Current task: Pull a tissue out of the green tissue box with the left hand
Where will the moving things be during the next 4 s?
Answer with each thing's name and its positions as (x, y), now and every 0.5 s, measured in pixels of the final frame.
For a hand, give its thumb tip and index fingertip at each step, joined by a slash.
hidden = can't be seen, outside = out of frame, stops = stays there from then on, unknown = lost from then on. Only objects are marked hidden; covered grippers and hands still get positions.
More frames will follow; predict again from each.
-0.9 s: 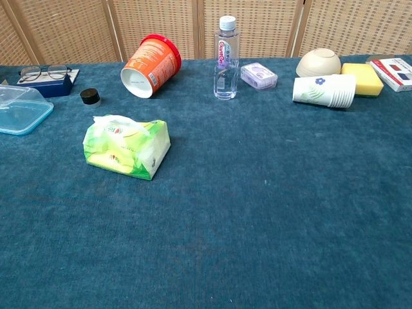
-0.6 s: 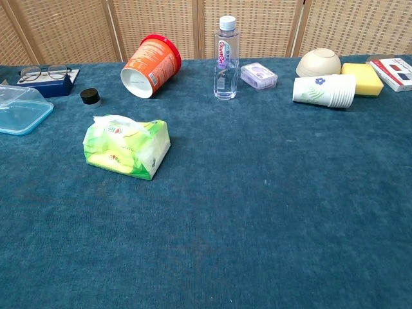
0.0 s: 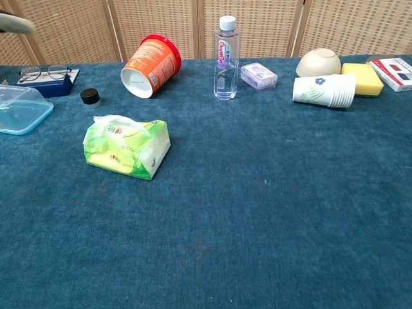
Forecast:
green tissue pack: (127, 147) (127, 147) (132, 143) (134, 142) (134, 140) (136, 137) stops
white tissue: (121, 124) (121, 124) (129, 121) (131, 120) (129, 112) (121, 78) (85, 27) (41, 126) (14, 185)
left five-fingered robot hand: (0, 80)/(34, 28) (93, 136)/(127, 76) (126, 140)/(146, 103) (128, 127)/(138, 105) (125, 108)/(122, 104) (115, 84)/(108, 80) outside outside outside

